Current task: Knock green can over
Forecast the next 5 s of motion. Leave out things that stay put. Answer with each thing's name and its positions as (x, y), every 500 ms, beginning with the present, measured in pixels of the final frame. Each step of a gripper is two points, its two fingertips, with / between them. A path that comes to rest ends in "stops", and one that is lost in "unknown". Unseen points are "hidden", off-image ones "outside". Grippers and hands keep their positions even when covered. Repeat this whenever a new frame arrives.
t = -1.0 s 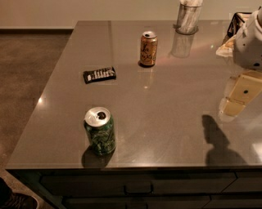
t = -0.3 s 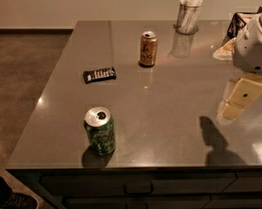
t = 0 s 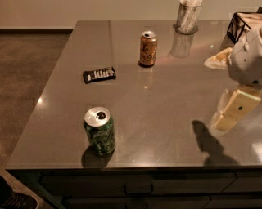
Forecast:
green soda can: (100, 131) (100, 131) (100, 131) (100, 131) (100, 131) (99, 128) (103, 126) (116, 108) (127, 89) (136, 83) (138, 85)
robot gripper: (205, 63)/(214, 134) (175, 77)/(180, 152) (142, 85)/(143, 164) (113, 89)/(110, 168) (96, 89)/(89, 162) (89, 99)/(83, 142) (90, 103)/(84, 133) (100, 86)/(95, 112) (110, 70)/(106, 94) (118, 68)/(119, 91) (122, 72)/(123, 95)

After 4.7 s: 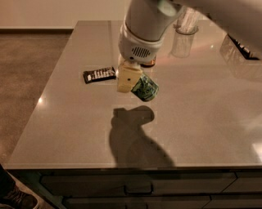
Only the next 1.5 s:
green soda can: (138, 82) (138, 86) (136, 89) (131, 94)
robot gripper: (120, 68)/(122, 91) (123, 74)/(124, 97) (122, 79)/(124, 102) (122, 75)/(125, 115)

